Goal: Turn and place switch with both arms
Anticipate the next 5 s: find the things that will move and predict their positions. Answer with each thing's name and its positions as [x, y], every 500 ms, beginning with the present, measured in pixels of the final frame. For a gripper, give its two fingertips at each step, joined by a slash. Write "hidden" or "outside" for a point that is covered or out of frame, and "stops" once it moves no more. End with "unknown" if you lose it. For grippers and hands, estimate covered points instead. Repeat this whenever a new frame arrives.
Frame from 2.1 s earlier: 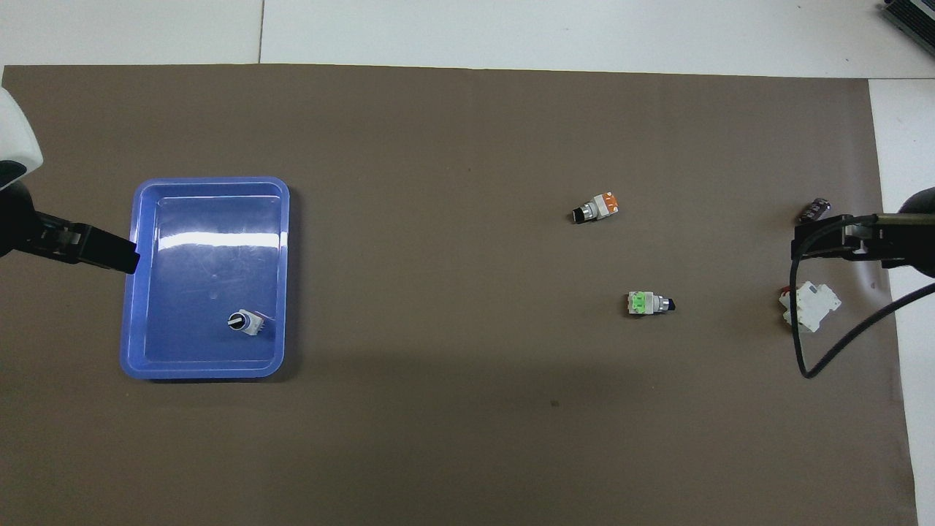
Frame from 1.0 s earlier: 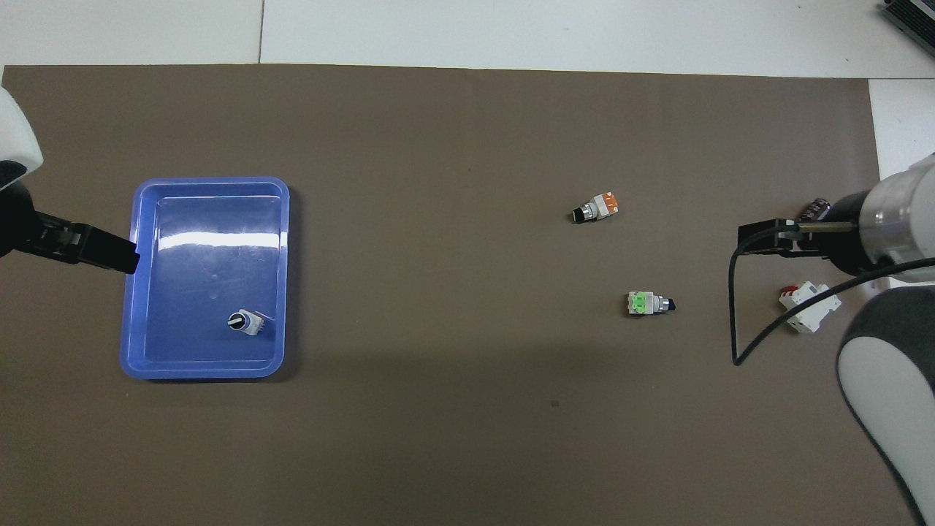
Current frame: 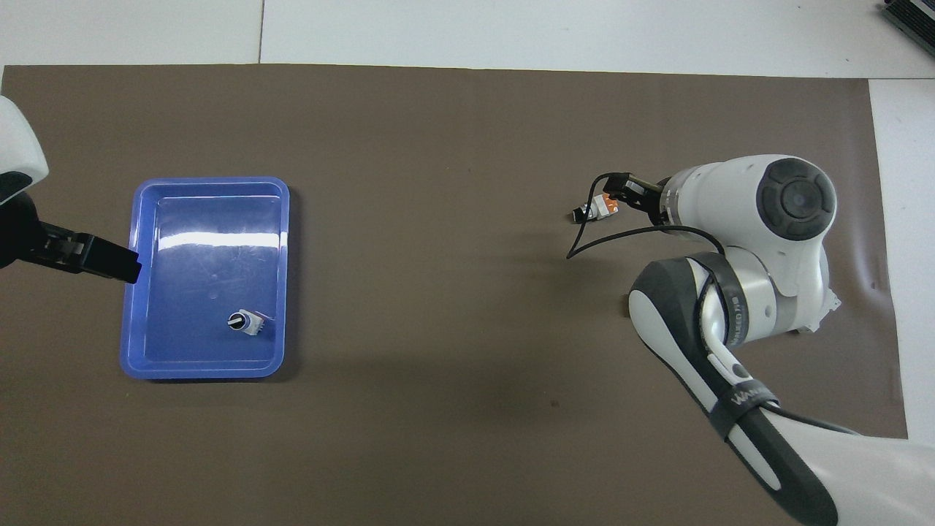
white and orange switch with black knob: [596, 209] [596, 209] [594, 209] [573, 207] [509, 218] [417, 238] [384, 235] stops
robot's left gripper: [133, 274]/[52, 258] [134, 278]/[53, 262] [134, 278]/[53, 262] [137, 279]/[55, 263] [172, 284]/[96, 267] [244, 307]/[177, 284] [326, 266]/[281, 253] [340, 238]/[314, 231] [347, 226]/[326, 221] [354, 221]/[337, 217] [361, 223]/[347, 220]
robot's right gripper: [664, 218]/[615, 193] [616, 217]/[584, 181] [605, 214]/[586, 191] [582, 213]/[569, 196] [522, 223]/[513, 196] [421, 257]/[416, 224] [390, 258]/[389, 223] stops

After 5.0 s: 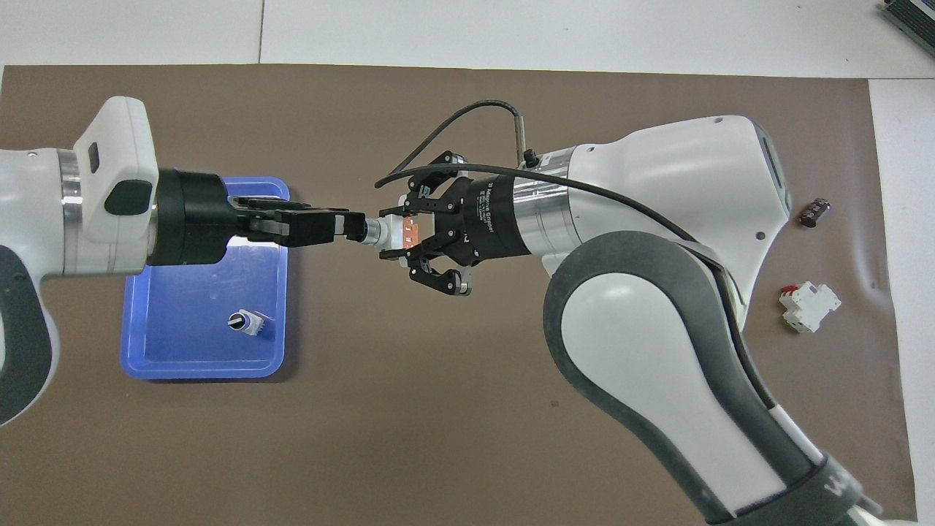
white and orange switch with black knob: [384, 232] [384, 232] [383, 234] [383, 234] [392, 232] [402, 233] [416, 240] [414, 239] [386, 244] [333, 272] [262, 290]
robot's left gripper: [361, 223]/[347, 220] [361, 227]/[354, 225] [358, 229]/[353, 229] [356, 228]/[351, 232] [366, 225]/[364, 234] [367, 225]/[366, 235] [393, 236]/[394, 246] [390, 234]/[391, 245] [356, 231]/[356, 241] [312, 267]/[310, 275] [236, 288]/[231, 293]
robot's right gripper: [388, 254]/[387, 219] [388, 255]/[387, 220] [386, 256]/[385, 221] [386, 257]/[385, 221] [397, 255]/[396, 219] [399, 255]/[398, 218] [391, 273]/[389, 208] [428, 272]/[415, 192] [527, 291]/[490, 223] [692, 248]/[630, 214] [845, 245]/[768, 230]

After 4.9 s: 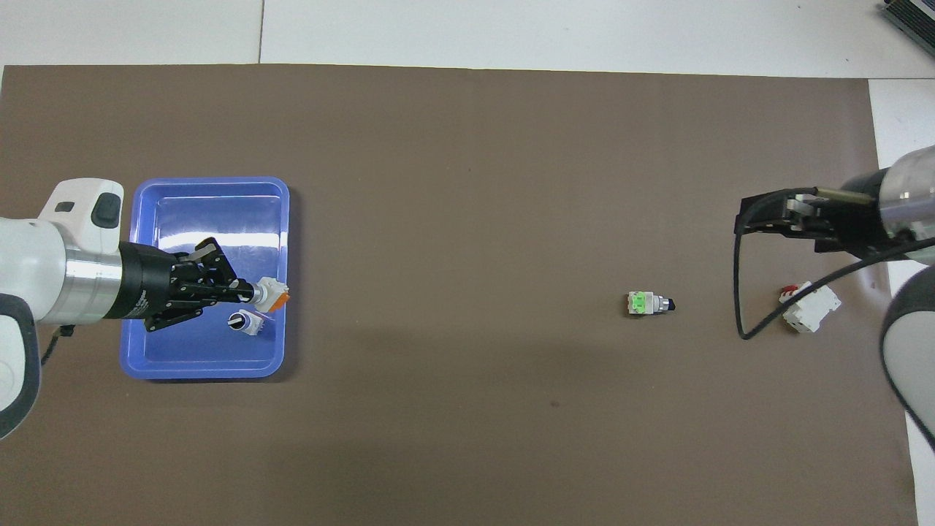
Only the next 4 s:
white and orange switch with black knob: [267, 295] [233, 256] [246, 264] [247, 288] stops
robot's left gripper: [246, 288]/[241, 293] [219, 253]/[213, 255] [234, 264]/[228, 263] [235, 289]/[229, 287] [249, 283]/[217, 273] [203, 277]/[147, 259] [117, 250]/[43, 232] [89, 236]/[7, 223] [98, 248]/[17, 238]
robot's right gripper: [818, 242]/[743, 225] [897, 249]/[814, 238] [883, 247]/[800, 237] [880, 254]/[796, 245] [885, 256]/[800, 247] [885, 259]/[800, 250] [879, 260]/[793, 253] [879, 261]/[794, 254] [880, 269]/[794, 261]

